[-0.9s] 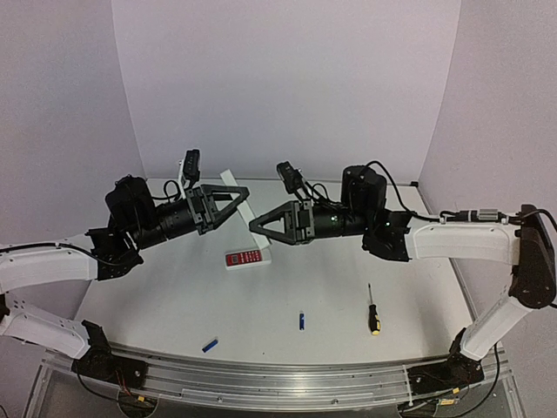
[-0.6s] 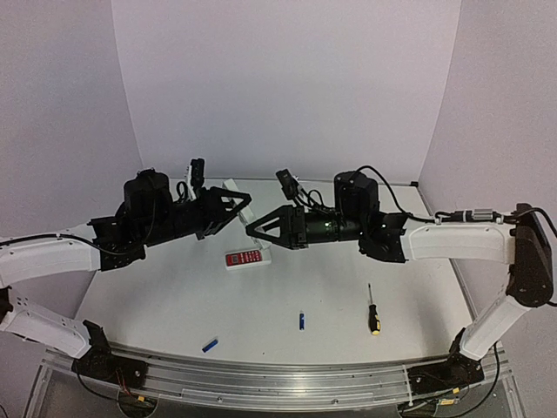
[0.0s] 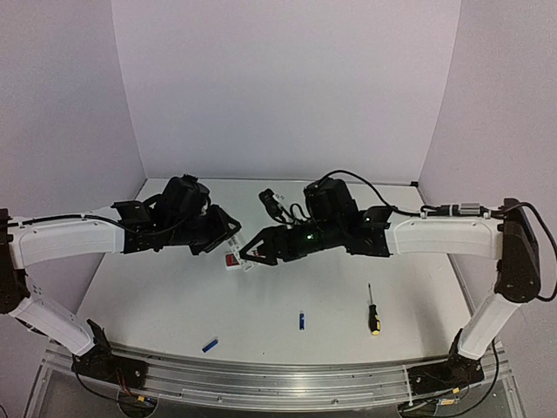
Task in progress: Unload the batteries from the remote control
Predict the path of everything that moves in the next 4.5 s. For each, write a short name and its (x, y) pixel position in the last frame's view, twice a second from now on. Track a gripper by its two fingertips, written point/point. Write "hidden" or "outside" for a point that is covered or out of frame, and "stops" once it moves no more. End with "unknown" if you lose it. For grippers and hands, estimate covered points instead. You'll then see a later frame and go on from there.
white remote control: (238, 247) (241, 254) (244, 257) (262, 263) (312, 264) (323, 268) stops
robot's left gripper: (227, 235)/(237, 227) (228, 241)/(238, 234) (230, 244)/(241, 237) (231, 251)/(260, 234) (221, 242)/(253, 223) (213, 244)/(245, 225) (203, 241)/(237, 228) (116, 232)/(143, 215) (113, 241)/(143, 233) (129, 233)/(158, 231)
robot's right gripper: (242, 254)/(259, 251) (242, 274)/(257, 269) (246, 277)/(250, 276) (262, 281)/(266, 282) (306, 279)/(309, 283) (318, 277)/(327, 294) (332, 258)/(351, 277) (403, 248)/(435, 255) (402, 265)/(431, 265) (405, 257)/(433, 259)

